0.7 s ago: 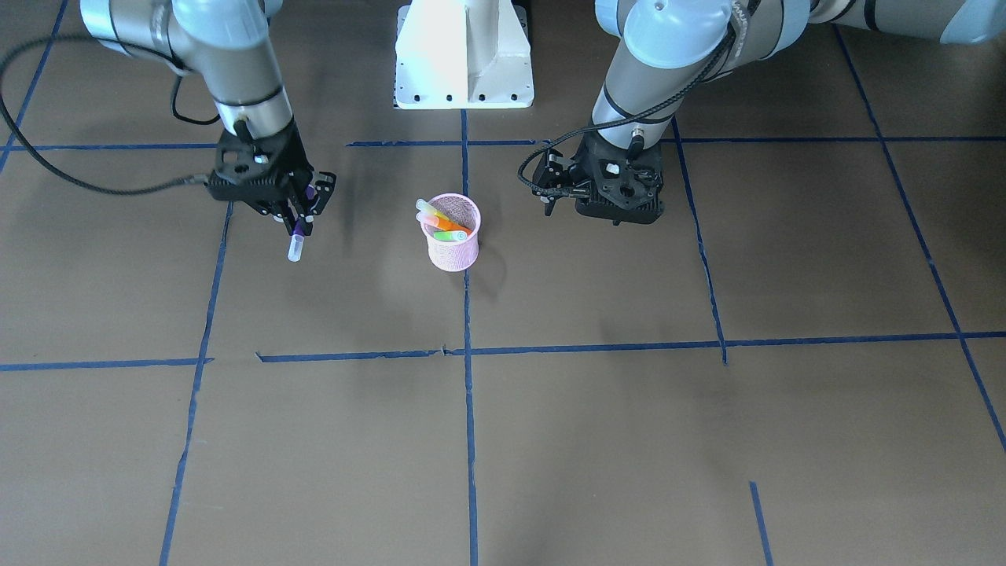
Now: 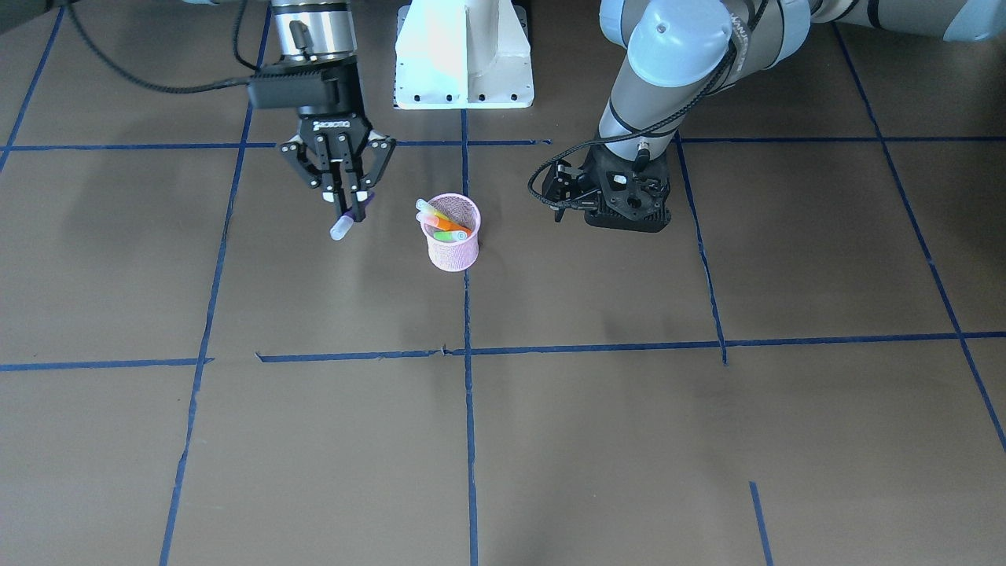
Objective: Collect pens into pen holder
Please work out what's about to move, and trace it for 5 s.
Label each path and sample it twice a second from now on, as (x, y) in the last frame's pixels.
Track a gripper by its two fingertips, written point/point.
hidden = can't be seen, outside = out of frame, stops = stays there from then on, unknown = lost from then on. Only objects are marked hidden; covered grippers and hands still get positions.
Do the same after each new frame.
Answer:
purple pen with clear cap: (352, 215) (402, 213) (425, 214) (432, 216) (440, 218) stops
robot's left gripper: (620, 227)/(559, 221) (631, 229)/(571, 224) (632, 230)/(572, 225) (632, 230)/(571, 225) (630, 230)/(570, 224) (630, 229)/(570, 224) (636, 229)/(575, 224) (710, 242)/(646, 235) (873, 252)/(804, 237) outside/(964, 206) outside
robot's right gripper: (359, 220)/(345, 221) (419, 216)/(407, 217) (439, 216)/(427, 216) (442, 219)/(431, 219) (460, 215)/(423, 215) (472, 200)/(412, 199) (416, 202)/(352, 198) (305, 220)/(234, 228) (95, 235)/(15, 255) outside outside

